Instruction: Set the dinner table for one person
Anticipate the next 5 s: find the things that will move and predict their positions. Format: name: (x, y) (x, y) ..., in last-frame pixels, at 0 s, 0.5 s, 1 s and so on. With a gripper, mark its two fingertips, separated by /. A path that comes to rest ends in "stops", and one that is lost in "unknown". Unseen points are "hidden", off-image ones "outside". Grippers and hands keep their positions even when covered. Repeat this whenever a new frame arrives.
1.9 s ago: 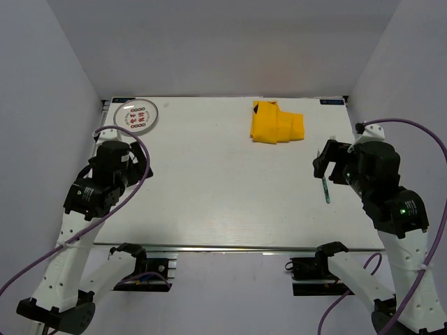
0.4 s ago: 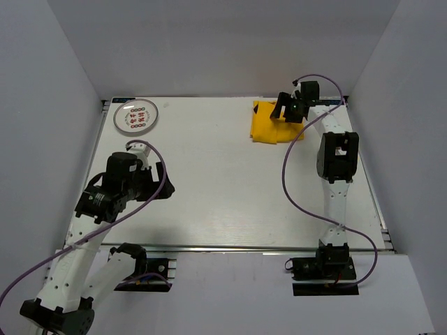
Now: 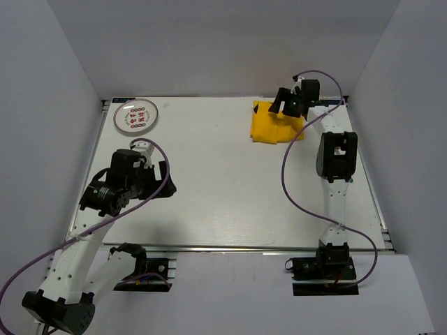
yellow Pikachu placemat: (275, 124) (275, 124) (269, 137) (260, 161) (255, 174) (255, 174) (255, 174) (250, 170) (234, 161) (238, 153) (244, 163)
robot's left gripper: (152, 190)/(175, 188) (153, 190)/(176, 188) (153, 190)/(176, 188) (156, 191)/(178, 187) (177, 188)/(196, 183) (206, 186)/(222, 177) (226, 175)/(233, 171) (235, 163)/(235, 163) (218, 129)/(218, 129) (239, 104)/(239, 104) (232, 134)/(232, 134)
robot's right gripper: (270, 110)/(284, 113) (272, 108)/(272, 108) (261, 124)/(261, 124) (249, 189)/(249, 189) (254, 203)/(263, 189) (268, 188)/(284, 195) (271, 181)/(288, 189) (269, 183)/(286, 191) (265, 182)/(281, 189) (260, 183)/(276, 189) (259, 182)/(273, 188)

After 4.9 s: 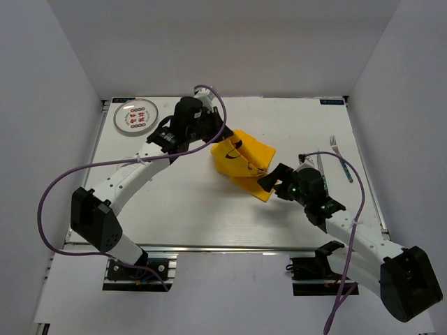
yellow Pikachu placemat: (244, 163) (242, 164) (240, 165) (237, 157) (237, 124) (234, 142) (232, 171) stops
robot's left gripper: (232, 133)/(232, 133) (222, 138)/(222, 138) (211, 136)/(211, 136) (209, 135)/(209, 135) (194, 76)/(194, 76) (184, 134)/(184, 134) (174, 171)/(191, 166) (192, 176)/(209, 170) (193, 179)/(210, 174) (189, 175)/(207, 170) (184, 194)/(202, 189)
robot's right gripper: (259, 180)/(273, 186) (267, 192)/(280, 202) (261, 189)/(272, 192) (254, 195)/(254, 195) (279, 111)/(279, 111) (291, 155)/(291, 155) (281, 174)/(301, 175) (261, 171)/(281, 174) (261, 162)/(281, 165) (273, 165)/(293, 170) (267, 198)/(287, 201)

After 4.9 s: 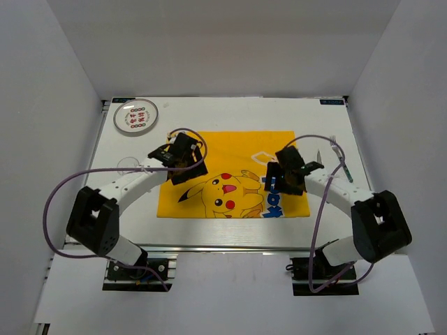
yellow Pikachu placemat: (233, 174) (234, 168) (239, 164) stops
robot's left gripper: (185, 181)/(204, 174) (185, 193)/(203, 187) (194, 183)/(212, 178) (198, 183)/(217, 178) (197, 161)/(218, 155) (176, 108)/(197, 97) (134, 101)/(150, 88) (120, 122)/(133, 107) (120, 137)/(132, 122) (124, 133)/(128, 128) (126, 128)/(127, 126)
robot's right gripper: (267, 189)/(287, 192) (266, 191)/(286, 193) (273, 181)/(293, 185) (277, 180)/(297, 185) (277, 154)/(298, 160) (280, 158)/(301, 162) (269, 169)/(286, 171) (265, 179)/(280, 179) (264, 183)/(278, 182) stops

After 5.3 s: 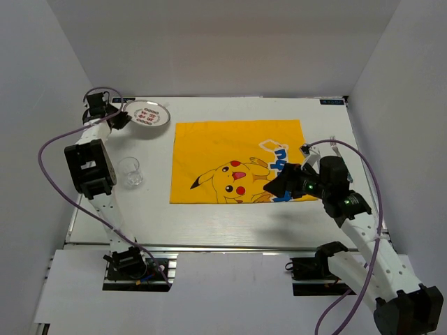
white plate with red print: (147, 114) (153, 93) (230, 132) (245, 155) (244, 163) stops
clear drinking glass: (131, 172) (131, 172) (131, 172) hidden hidden hidden hidden (131, 172) (131, 172) (142, 165) (172, 151)
robot's left gripper: (129, 118)/(130, 118) (135, 102)/(136, 101) (214, 132)/(215, 132) (224, 153)/(224, 153) (222, 161)/(223, 160) (221, 163)/(224, 161) (199, 144)/(216, 133) (129, 169)/(144, 152) (119, 181)/(127, 171) (124, 176)/(124, 176) (167, 149)/(167, 149)
robot's right gripper: (264, 186)/(278, 185) (269, 187)/(284, 187) (286, 165)/(303, 167) (289, 175)/(307, 177) (286, 178)/(304, 181) (284, 180)/(302, 183) (279, 180)/(297, 183) (269, 177)/(285, 179) (266, 179)/(281, 180) (261, 176)/(276, 176) (216, 146)/(236, 142)

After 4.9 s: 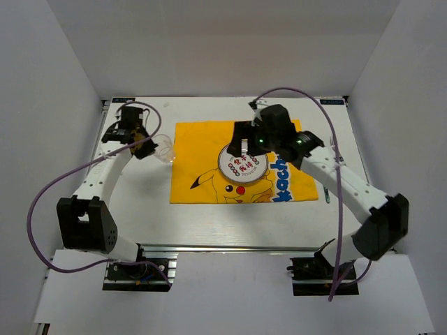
clear drinking glass: (163, 149) (192, 158) (200, 160) (205, 157) (248, 135) (287, 121) (289, 123) stops
robot's left gripper: (152, 152)/(152, 152) (185, 156)/(185, 156) (192, 158)/(192, 158) (185, 144)/(197, 141) (167, 153)/(190, 145) (163, 160)/(187, 155) (163, 165)/(187, 161) (160, 168)/(184, 166) (162, 189)/(185, 188) (169, 187)/(191, 187) (169, 187)/(191, 187)
robot's right gripper: (228, 150)/(247, 147) (202, 148)/(222, 144) (210, 153)/(210, 153) (210, 156)/(211, 156) (257, 117)/(258, 117) (298, 119)/(298, 119) (293, 119)/(305, 122) (304, 119)/(323, 126) (320, 175)/(340, 183) (321, 177)/(335, 183) (325, 182)/(329, 184)

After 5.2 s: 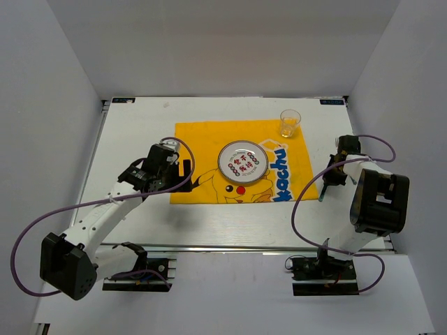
green-handled knife: (328, 176) (317, 163) (299, 167) (295, 169) stops
green-handled fork: (345, 161) hidden hidden (345, 161) (345, 161) (345, 161) (345, 161) (345, 160) (332, 153) (292, 147) (225, 156)
robot's left gripper: (169, 187)/(191, 187) (169, 186)/(191, 186) (170, 186)/(192, 186) (171, 187)/(193, 187) (171, 186)/(192, 186) (174, 188)/(196, 189) (175, 188)/(196, 189) (175, 187)/(196, 189) (174, 187)/(195, 188) (159, 183)/(182, 180) (132, 182)/(155, 172)
robot's right gripper: (327, 183)/(327, 183) (315, 169)/(316, 169) (297, 173)/(298, 173) (289, 171)/(304, 173) (316, 137)/(336, 142) (330, 148)/(350, 153) (335, 162)/(355, 168) (337, 167)/(347, 170) (335, 167)/(335, 167) (301, 155)/(302, 156) (200, 160)/(201, 160)

